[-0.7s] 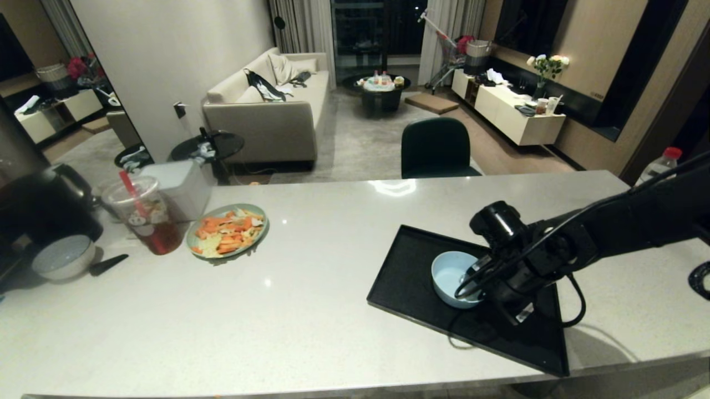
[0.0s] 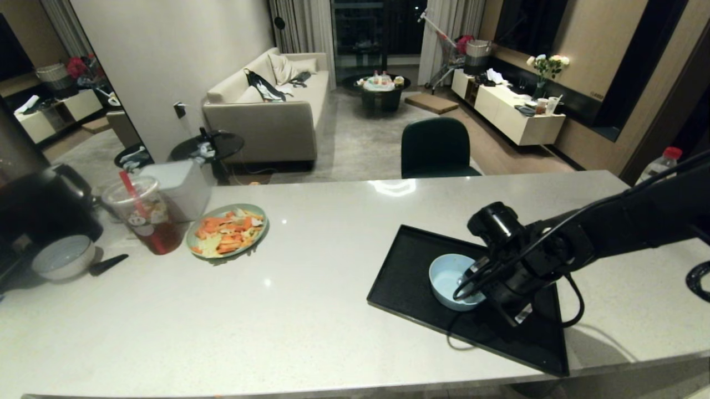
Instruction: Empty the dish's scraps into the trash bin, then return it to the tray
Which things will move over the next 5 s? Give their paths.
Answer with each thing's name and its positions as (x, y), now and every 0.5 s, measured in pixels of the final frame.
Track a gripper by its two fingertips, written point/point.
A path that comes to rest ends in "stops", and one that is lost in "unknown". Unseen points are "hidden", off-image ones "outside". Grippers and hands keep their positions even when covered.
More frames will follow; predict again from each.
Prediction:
robot's right gripper: (474, 294)/(488, 309) (469, 284)/(502, 315) (442, 272)/(489, 298) (451, 272)/(508, 294) (489, 277)/(519, 286) (587, 273)/(588, 274) outside outside outside outside outside

